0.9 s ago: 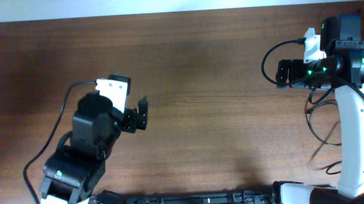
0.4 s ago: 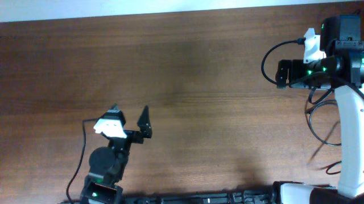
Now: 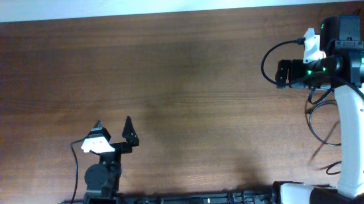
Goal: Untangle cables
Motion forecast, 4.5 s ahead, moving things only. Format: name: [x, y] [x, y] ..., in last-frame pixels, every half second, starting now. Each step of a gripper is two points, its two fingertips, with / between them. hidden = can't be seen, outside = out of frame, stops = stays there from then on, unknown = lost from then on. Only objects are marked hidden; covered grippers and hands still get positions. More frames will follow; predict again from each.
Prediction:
robot's right gripper: [276, 77]/[311, 79] [276, 77]/[311, 79] [276, 77]/[311, 79] [279, 77]/[314, 79] [241, 85]/[265, 83] [238, 111]/[262, 104] [241, 116]/[266, 106] [253, 113]/[283, 108] stops

